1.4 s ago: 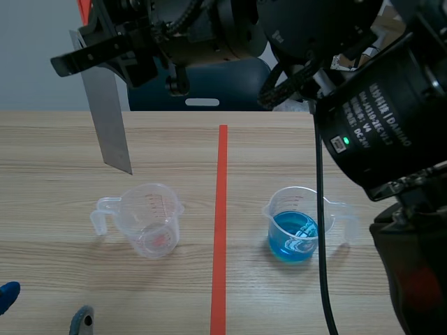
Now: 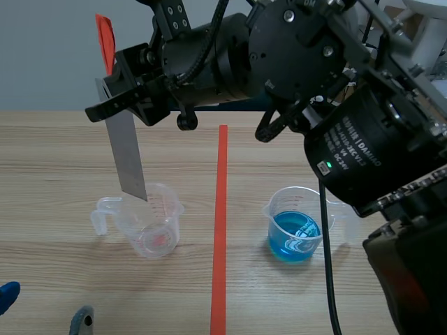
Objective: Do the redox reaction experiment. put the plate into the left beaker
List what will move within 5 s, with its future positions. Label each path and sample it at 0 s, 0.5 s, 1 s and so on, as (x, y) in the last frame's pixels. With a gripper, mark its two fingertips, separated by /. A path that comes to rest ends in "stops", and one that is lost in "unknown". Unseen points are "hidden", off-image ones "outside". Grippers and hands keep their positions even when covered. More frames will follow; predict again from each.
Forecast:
metal plate with red tag: (121, 131) (135, 147) (140, 163) (133, 184) (137, 187) (141, 190) (145, 192) (150, 192) (153, 191) (150, 189) (148, 186)
robot's right gripper: (113, 91)/(115, 90) (128, 112)/(129, 111) (134, 131)/(135, 130) (126, 159)/(127, 158) (135, 165)/(136, 164) (128, 174)/(129, 173) (111, 192)/(157, 149) (113, 191)/(158, 148) (113, 191)/(158, 148) (104, 180)/(152, 137) (90, 163)/(141, 117)

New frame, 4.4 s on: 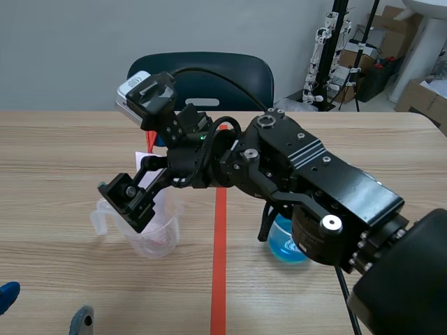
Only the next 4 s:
robot's right gripper: (108, 185)/(155, 142) (92, 165)/(142, 119) (88, 161)/(140, 114) stops

